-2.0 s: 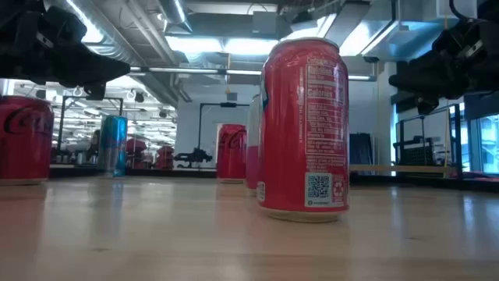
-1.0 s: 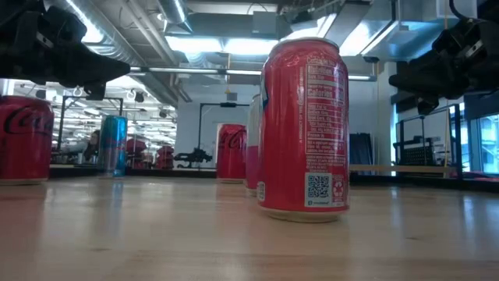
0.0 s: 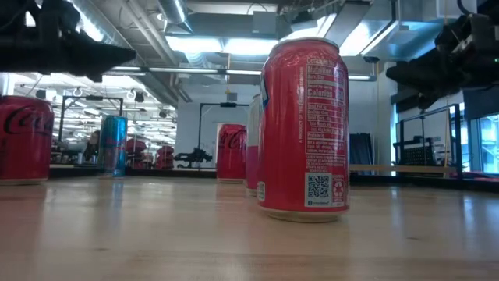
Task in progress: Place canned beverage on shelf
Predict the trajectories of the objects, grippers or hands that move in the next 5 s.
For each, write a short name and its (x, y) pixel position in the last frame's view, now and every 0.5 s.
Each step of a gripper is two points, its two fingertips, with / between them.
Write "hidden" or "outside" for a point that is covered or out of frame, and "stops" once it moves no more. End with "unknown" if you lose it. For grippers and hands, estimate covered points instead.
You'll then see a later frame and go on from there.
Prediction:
pink and white Spindrift can: (273, 145) (273, 145) (273, 145) (273, 145) (273, 145) (273, 145) (273, 145) (273, 145) (273, 145) (273, 145) (256, 126)
robot's left gripper: (135, 53)/(135, 53) (130, 20)/(130, 20) (157, 28)/(157, 28) (207, 29)/(208, 28) (237, 31)/(240, 16) (249, 25)/(252, 8) (253, 41)/(254, 17) (269, 83)/(271, 65) (281, 105)/(283, 87) (282, 124)/(281, 109) (277, 126)/(274, 119)
robot's right gripper: (387, 74)/(387, 74) (385, 64)/(385, 64) (376, 57)/(376, 57) (368, 51)/(368, 51) (356, 40)/(356, 40) (348, 49)/(348, 49) (348, 50)/(348, 50) (348, 51)/(348, 51) (345, 54)/(345, 54) stops

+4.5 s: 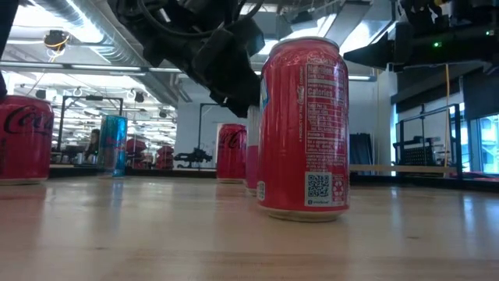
pink and white Spindrift can: (273, 145) (256, 126) (239, 107) (235, 106) (250, 134) (255, 146) stops
robot's left gripper: (282, 124)/(281, 109) (277, 126)/(274, 119) (252, 76)/(231, 57) (259, 108)/(245, 96) (247, 134)/(260, 130) (252, 130)/(268, 120) (255, 87)/(250, 73) (261, 110)/(251, 100) (259, 125)/(252, 119) (245, 126)/(258, 120) (238, 128)/(255, 121)
robot's right gripper: (344, 57)/(344, 57) (344, 57)/(344, 57) (343, 56)/(343, 56) (334, 64)/(334, 64) (311, 91)/(311, 91) stops

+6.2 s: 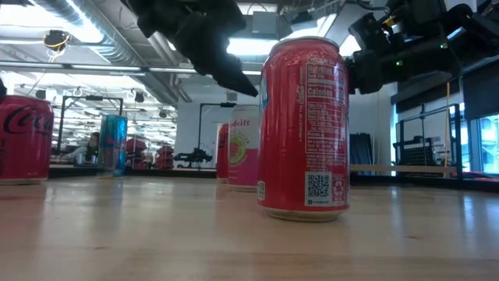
pink and white Spindrift can: (252, 148) (253, 148) (259, 145) (269, 143) (271, 148) (271, 148) (271, 148) (272, 148) (273, 148) (273, 148) hidden
robot's left gripper: (256, 95)/(248, 85) (259, 121)/(253, 115) (256, 118)/(264, 114) (265, 123)/(279, 118) (266, 97)/(281, 88) (228, 118)/(232, 113) (226, 124)/(226, 118) stops
robot's right gripper: (307, 88)/(307, 88) (307, 86)/(306, 88) (306, 87)/(307, 88) (306, 90)/(309, 90) (306, 89)/(309, 89) (296, 90)/(292, 96) (257, 110)/(259, 115) (260, 115)/(264, 118) (263, 120)/(267, 125) (263, 126)/(268, 129) (275, 109)/(276, 113)

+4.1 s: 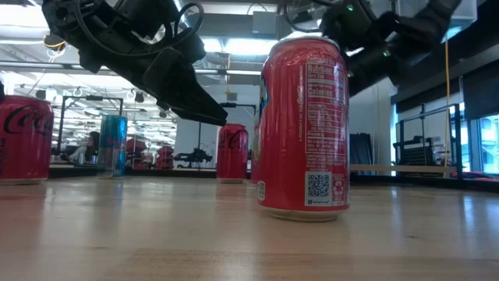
robot's left gripper: (225, 124)/(226, 117) (226, 123)/(227, 117) (225, 124)/(225, 117) (225, 121)/(222, 112) (224, 119)/(219, 110) (225, 118)/(219, 109) (225, 118)/(219, 109) (225, 117)/(220, 108) (225, 117)/(220, 108) (225, 117)/(220, 108) (230, 109)/(225, 97)
robot's right gripper: (265, 120)/(268, 126) (261, 126)/(266, 129) (284, 99)/(283, 104) (300, 84)/(297, 91) (285, 106)/(281, 110) (281, 111)/(275, 115) (283, 114)/(277, 116) (276, 117)/(272, 120) (276, 119)/(270, 123) (284, 110)/(279, 115) (298, 78)/(293, 84)

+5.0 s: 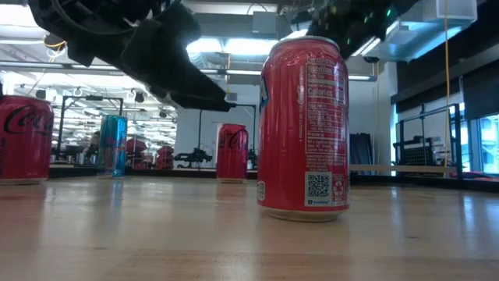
pink and white Spindrift can: hidden hidden hidden hidden hidden hidden (435, 118) (371, 123) (366, 145) (355, 146) (352, 147)
robot's left gripper: (230, 109)/(225, 97) (233, 93)/(227, 75) (236, 85)/(233, 61) (231, 91)/(223, 65) (231, 91)/(223, 65) (231, 91)/(223, 65) (231, 91)/(224, 65) (230, 92)/(222, 66) (228, 94)/(219, 68) (228, 94)/(219, 68) (235, 109)/(245, 95)
robot's right gripper: (298, 78)/(293, 84) (343, 33)/(336, 51) (432, 50)/(432, 65) outside outside outside (435, 67)/(427, 81) (375, 113)/(356, 115) (383, 120)/(352, 117) (405, 111)/(362, 109) (407, 109)/(388, 111)

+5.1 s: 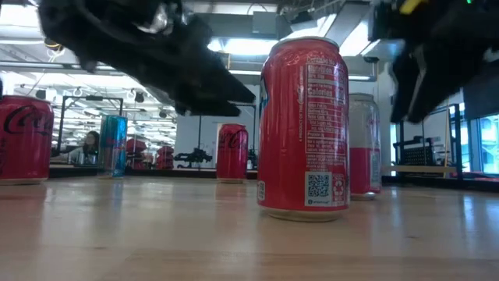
pink and white Spindrift can: (352, 147) (352, 147) (354, 146) (353, 146) (352, 146) (350, 146) (348, 145) (345, 146) (343, 146) (340, 146) (334, 145)
robot's left gripper: (242, 115)/(255, 103) (286, 140)/(306, 136) (305, 147)/(323, 142) (305, 151)/(320, 145) (262, 145)/(266, 143) (262, 145)/(265, 140) stops
robot's right gripper: (411, 125)/(395, 126) (380, 135)/(383, 139) (381, 142)/(384, 140) (387, 135)/(389, 129) (375, 92)/(368, 95) (343, 96)/(343, 99) (334, 106)/(335, 109) (334, 107)/(334, 108) (336, 81)/(335, 91) (332, 113)/(333, 121) (330, 120)/(329, 119)

